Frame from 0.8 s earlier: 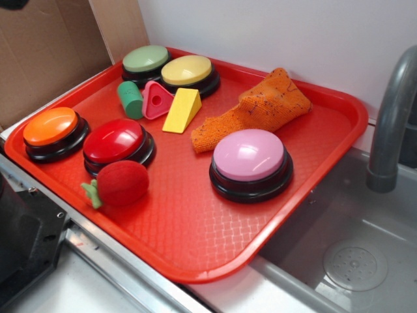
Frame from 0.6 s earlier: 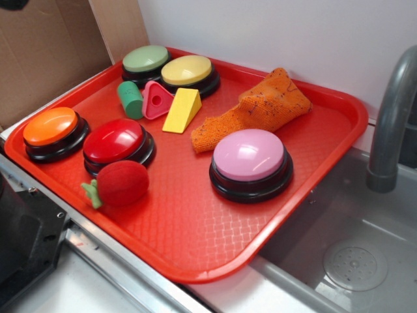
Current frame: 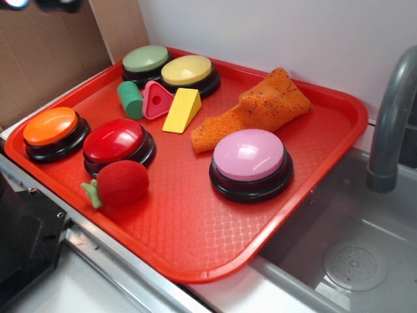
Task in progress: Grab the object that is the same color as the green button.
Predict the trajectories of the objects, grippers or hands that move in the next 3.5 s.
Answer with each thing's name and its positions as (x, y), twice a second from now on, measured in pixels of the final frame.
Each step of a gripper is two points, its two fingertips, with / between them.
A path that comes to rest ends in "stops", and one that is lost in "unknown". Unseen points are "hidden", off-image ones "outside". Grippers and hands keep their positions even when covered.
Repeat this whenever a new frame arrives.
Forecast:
green cylinder: (131, 100) (131, 100) (131, 100) (131, 100) (130, 100) (124, 103) (123, 102) (122, 99)
robot's right gripper: (20, 10)/(63, 12) (67, 35)/(116, 29) (89, 68)/(134, 56) (100, 92)/(142, 78) (104, 102)/(143, 87) (105, 108)/(142, 94) (111, 106)/(140, 95) (110, 82)/(141, 75)

